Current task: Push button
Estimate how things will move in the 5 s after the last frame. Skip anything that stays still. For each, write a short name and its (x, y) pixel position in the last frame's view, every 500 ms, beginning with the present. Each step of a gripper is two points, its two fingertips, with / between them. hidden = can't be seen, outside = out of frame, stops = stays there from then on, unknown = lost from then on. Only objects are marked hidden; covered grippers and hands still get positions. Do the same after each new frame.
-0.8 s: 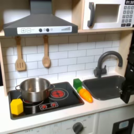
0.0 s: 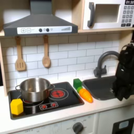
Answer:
gripper: (119, 98)/(123, 97) (102, 90)/(102, 90) (90, 81)/(90, 81) (80, 71)/(80, 71) (73, 61)/(73, 61) (69, 55)/(69, 55) (64, 48)/(64, 48) (60, 43)/(60, 43) (55, 38)/(55, 38) (51, 36)/(51, 36) (49, 31)/(49, 31)

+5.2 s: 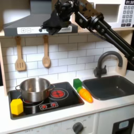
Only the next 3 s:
gripper: (50, 31)/(50, 31) (50, 32)/(50, 32) (49, 31)/(49, 31) (49, 28)/(49, 28) (47, 29)/(47, 29) (45, 30)/(45, 30) (44, 31)/(44, 31)

